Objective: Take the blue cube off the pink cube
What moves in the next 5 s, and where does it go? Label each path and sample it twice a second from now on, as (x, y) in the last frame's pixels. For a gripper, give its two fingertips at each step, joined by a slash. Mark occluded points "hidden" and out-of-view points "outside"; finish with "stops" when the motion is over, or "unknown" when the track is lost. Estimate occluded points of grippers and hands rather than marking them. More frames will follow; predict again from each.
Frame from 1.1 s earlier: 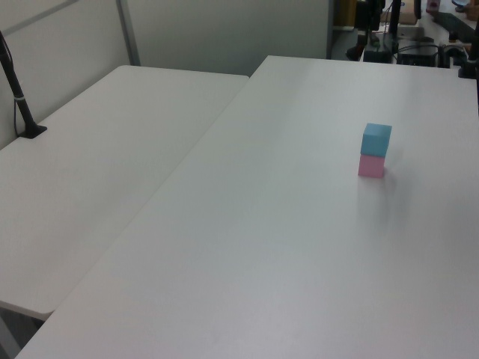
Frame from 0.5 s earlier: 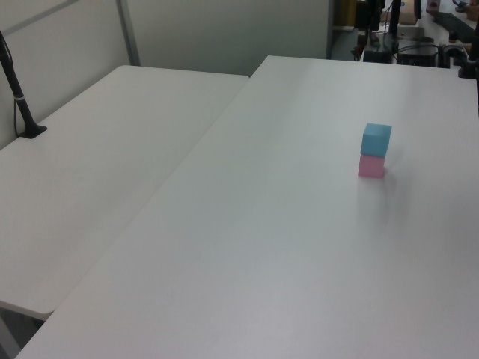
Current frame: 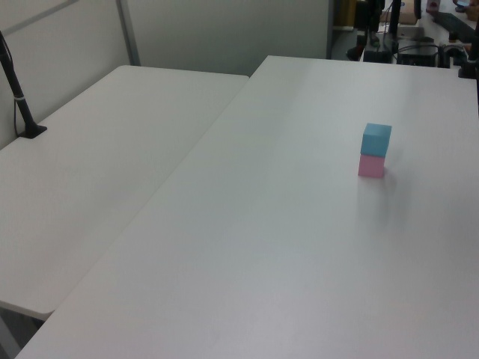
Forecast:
blue cube: (376, 140) (376, 140) (376, 140) (376, 140) (376, 140) (376, 140) (376, 140) (375, 138) (365, 125) (338, 113) (312, 132)
gripper: (374, 32)/(362, 45) (372, 32)/(364, 45) (385, 37)/(383, 51) (392, 69)/(396, 85) (389, 96)/(387, 113) (381, 114)/(378, 132) (380, 122)/(377, 140) (381, 131)/(379, 145) (371, 115)/(369, 127) (340, 102)/(336, 113) (317, 127)/(312, 138)

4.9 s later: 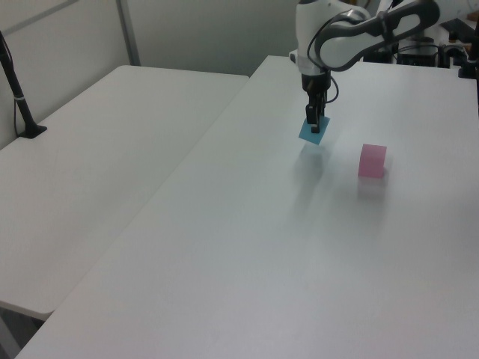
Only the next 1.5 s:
blue cube: (314, 129) (306, 138) stops
gripper: (321, 121)/(316, 133) (314, 127)/(306, 142) (318, 98)/(305, 114) (370, 34)/(353, 47)

